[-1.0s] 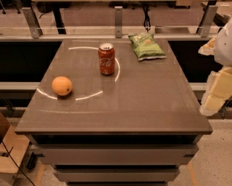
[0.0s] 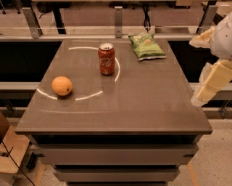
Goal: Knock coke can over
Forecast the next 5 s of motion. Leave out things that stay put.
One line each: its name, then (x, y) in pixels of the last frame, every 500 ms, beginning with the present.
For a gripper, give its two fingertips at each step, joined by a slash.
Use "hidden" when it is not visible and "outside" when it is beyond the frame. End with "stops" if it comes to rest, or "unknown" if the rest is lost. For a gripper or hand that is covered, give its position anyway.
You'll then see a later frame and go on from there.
robot gripper: (196, 103)/(191, 43) (179, 95)/(177, 38) (168, 93)/(168, 39) (150, 88)/(154, 39) (128, 80)/(138, 37) (112, 74)/(126, 38) (105, 72)/(120, 41) (98, 70)/(114, 44) (95, 67)/(108, 47) (97, 62)/(102, 51) (102, 62)/(105, 50)

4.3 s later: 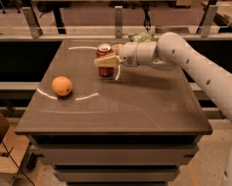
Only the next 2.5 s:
red coke can: (105, 60) (109, 58) (113, 56) (116, 57) (117, 64) (118, 71)
robot gripper: (96, 62)/(101, 52) (100, 62)/(104, 50) (105, 62)/(107, 49) (110, 64)/(110, 51) (114, 72)/(113, 58) (118, 80)/(116, 65)

